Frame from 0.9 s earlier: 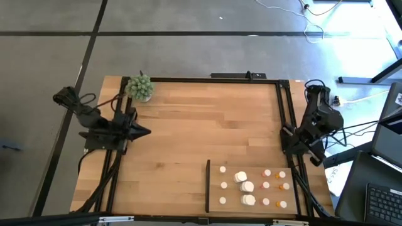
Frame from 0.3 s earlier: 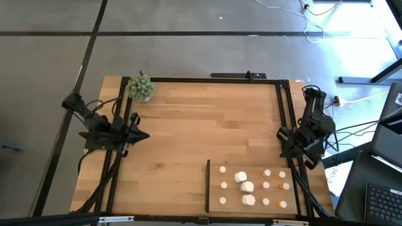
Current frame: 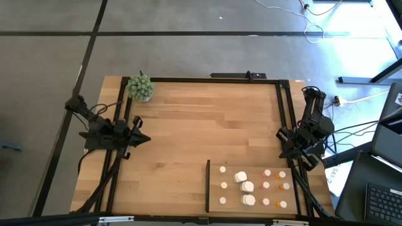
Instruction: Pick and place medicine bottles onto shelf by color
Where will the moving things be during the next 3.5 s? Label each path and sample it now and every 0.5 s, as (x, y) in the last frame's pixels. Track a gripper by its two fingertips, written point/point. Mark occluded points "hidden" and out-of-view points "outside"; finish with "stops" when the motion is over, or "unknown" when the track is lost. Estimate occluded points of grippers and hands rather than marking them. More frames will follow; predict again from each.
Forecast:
robot's right gripper: (280, 157)/(280, 157) (277, 157)/(277, 157) (269, 161)/(269, 161) (267, 157)/(266, 156) stops

